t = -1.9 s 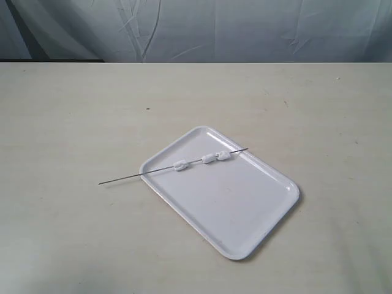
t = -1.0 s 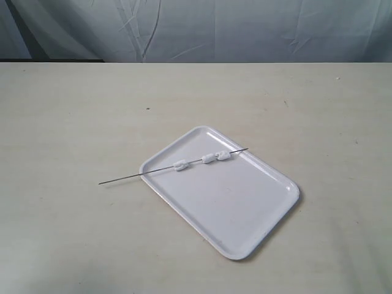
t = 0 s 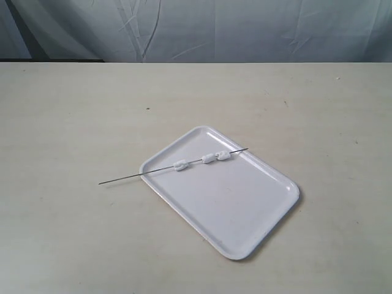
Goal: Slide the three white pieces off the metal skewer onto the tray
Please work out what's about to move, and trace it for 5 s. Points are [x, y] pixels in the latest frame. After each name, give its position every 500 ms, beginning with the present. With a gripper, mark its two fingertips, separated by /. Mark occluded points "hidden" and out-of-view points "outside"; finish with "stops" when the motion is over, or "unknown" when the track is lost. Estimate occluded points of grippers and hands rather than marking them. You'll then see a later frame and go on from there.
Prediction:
robot's left gripper: outside outside outside outside outside [91, 81]/[110, 101] [130, 155]/[142, 176] [158, 151]/[168, 171] [163, 157]/[173, 177] [162, 159]/[171, 176] [165, 172]/[168, 179]
robot's right gripper: outside outside outside outside outside [343, 21]/[368, 13] [297, 90]/[321, 82] [298, 100]/[322, 92] [291, 108]/[314, 102] stops

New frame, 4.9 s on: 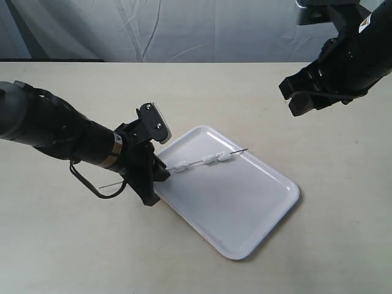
metal skewer: [173, 168] [174, 171] [179, 161] [166, 174] [156, 178] [154, 179] [155, 180] [154, 183] [154, 185] [151, 189] [140, 196]
small white piece: [224, 156] [224, 154] [230, 138] [219, 146] [209, 146] [207, 146] [209, 147] [209, 149] [209, 151] [210, 153] [218, 150]
small white piece: [209, 159] [209, 158] [216, 145] [205, 153] [195, 153] [194, 153] [195, 154] [195, 157] [195, 159] [193, 162] [180, 168]
small white piece: [181, 167] [182, 168] [188, 157] [176, 169] [168, 171] [167, 171] [168, 172] [168, 175] [167, 177] [165, 181] [153, 187]
robot's left gripper: [164, 171]/[167, 179] [167, 176]/[168, 177] [172, 168]/[173, 169] [160, 181]/[160, 182] [150, 184]/[151, 184] [150, 184]/[151, 184] [153, 183]/[153, 184] [155, 185]/[156, 186] [153, 190]/[153, 191] [147, 199]/[148, 200] [136, 216]/[137, 217]
robot's right gripper: [291, 109]/[314, 102] [290, 109]/[313, 102] [280, 143]/[302, 139] [229, 126]/[247, 135] [205, 130]/[218, 142] [199, 140]/[211, 152] [203, 142]/[216, 154] [204, 142]/[217, 154] [208, 144]/[215, 150] [209, 145]/[215, 150] [223, 144]/[230, 149]

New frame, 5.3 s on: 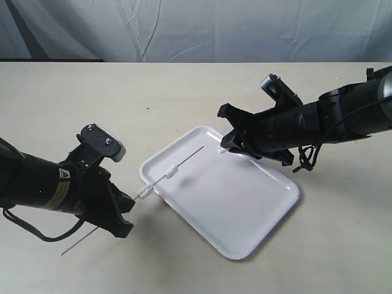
metal skewer: [133, 200] [137, 188] [146, 190] [156, 189] [160, 189] [160, 189] [159, 195] [150, 206] [144, 205] [144, 199] [144, 200]
small white piece: [223, 149] [200, 161] [195, 161] stops
small white piece: [171, 171] [174, 159] [184, 162] [194, 163] [197, 161] [196, 160] [196, 162] [205, 158] [207, 149] [206, 143] [205, 142]
small white piece: [145, 192] [148, 179] [158, 181] [167, 181] [172, 180] [172, 180] [169, 187] [160, 198] [154, 196] [154, 190] [154, 191]
robot's left gripper: [130, 207]/[131, 208] [134, 195]/[134, 196] [143, 192]/[144, 192] [153, 193]/[154, 194] [158, 196]/[159, 196] [156, 195]/[157, 196] [149, 209]/[150, 210] [144, 216]/[145, 217] [136, 216]/[137, 216] [139, 206]/[139, 207] [137, 220]/[138, 220]
robot's right gripper: [220, 142]/[227, 147] [199, 150]/[214, 158] [185, 153]/[199, 162] [187, 153]/[202, 162] [189, 153]/[203, 162] [193, 153]/[198, 157] [194, 156]/[200, 159] [210, 149]/[219, 154] [224, 143]/[233, 148] [198, 151]/[206, 156] [199, 137]/[208, 142]

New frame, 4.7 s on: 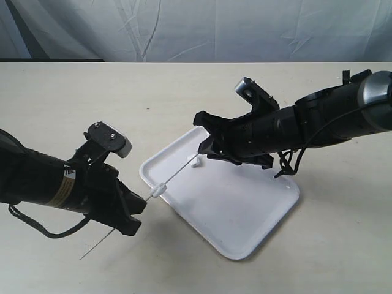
metal skewer: [148, 199] [142, 200] [146, 184] [163, 159] [175, 157] [178, 160] [169, 179] [161, 198] [152, 213] [143, 211] [140, 185]
small white piece: [209, 145] [203, 141] [200, 138] hidden hidden hidden hidden hidden [207, 134] stops
small white piece: [158, 190] [152, 191] [154, 177] [168, 154] [178, 155] [183, 156] [192, 153] [202, 149] [212, 146] [217, 144] [205, 165]
robot's left gripper: [142, 209]/[142, 210] [135, 227]/[136, 228] [141, 193]/[142, 194] [154, 175]/[155, 175] [167, 168]/[168, 169] [171, 170]/[172, 171] [172, 173]/[173, 174] [159, 207]/[160, 207] [148, 225]/[148, 226] [139, 231]/[139, 231] [136, 196]/[137, 196]
robot's right gripper: [199, 148]/[207, 153] [201, 136]/[210, 141] [184, 145]/[192, 149] [174, 148]/[188, 155] [174, 147]/[189, 155] [178, 147]/[187, 152] [183, 145]/[192, 150] [194, 141]/[203, 146] [208, 137]/[217, 141] [214, 134]/[224, 139] [199, 160]/[209, 164]

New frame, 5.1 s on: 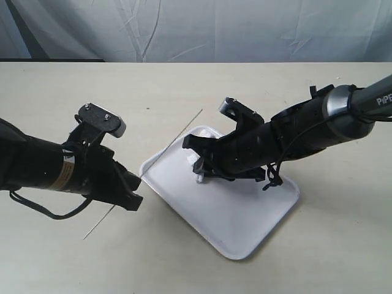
metal skewer: [143, 174] [151, 169] [175, 170] [179, 175] stops
robot's left gripper: [137, 187]/[138, 187] [145, 179]/[146, 180] [172, 177]/[172, 178] [172, 180]/[182, 186] [120, 143]/[130, 146] outside/[9, 114] outside outside outside outside outside
robot's right gripper: [194, 167]/[204, 171] [186, 162]/[207, 167] [205, 140]/[227, 141] [208, 129]/[232, 128] [316, 95]/[344, 92] outside outside outside outside outside outside

